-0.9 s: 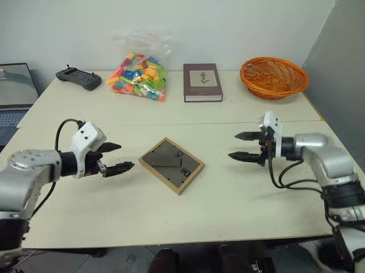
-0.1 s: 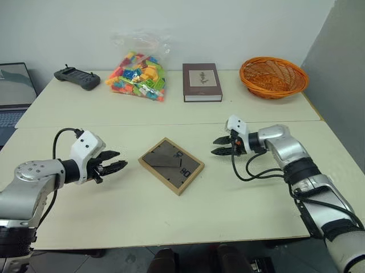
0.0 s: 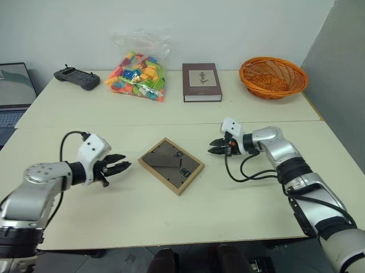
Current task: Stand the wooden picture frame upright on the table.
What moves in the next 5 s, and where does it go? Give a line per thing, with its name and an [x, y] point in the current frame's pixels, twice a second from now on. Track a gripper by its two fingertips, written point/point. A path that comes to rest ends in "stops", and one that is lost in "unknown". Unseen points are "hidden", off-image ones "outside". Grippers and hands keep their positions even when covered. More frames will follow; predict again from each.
wooden picture frame: [172, 165] [174, 166] [172, 169] [171, 169] [169, 168] [165, 165] [168, 152] [171, 139] [172, 131] [172, 130] [173, 133]
left gripper: [126, 156]/[131, 163] [147, 158]/[148, 157] [137, 159]/[139, 159] [143, 169]/[146, 168] [158, 178]/[162, 174] [167, 175]/[169, 173] [169, 166]/[172, 163] [172, 156]/[174, 152] [175, 149]/[178, 145] stops
right gripper: [209, 144]/[207, 151] [198, 167]/[197, 166] [208, 157]/[207, 156] [205, 159]/[203, 159] [193, 167]/[191, 167] [194, 164]/[192, 165] [202, 150]/[199, 155] [209, 136]/[206, 146] [185, 112]/[178, 128] [177, 113]/[171, 132] [189, 116]/[185, 134]

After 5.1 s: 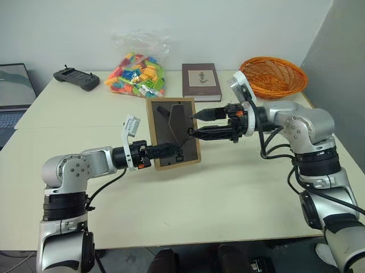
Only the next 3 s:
wooden picture frame: [173, 134] [175, 144] [186, 150] [188, 150] [204, 140] [190, 123] [188, 140]
left gripper: [177, 151]/[180, 147] [175, 156]/[177, 152] [185, 163]/[187, 159] [188, 163]/[190, 159] [165, 137]/[169, 133] [144, 132]/[165, 144] [152, 141]/[172, 155]
right gripper: [192, 117]/[189, 134] [232, 111]/[226, 137] [196, 125]/[201, 146] [193, 132]/[196, 138] [213, 128]/[216, 135] [195, 140]/[192, 142] [193, 152]/[190, 154]

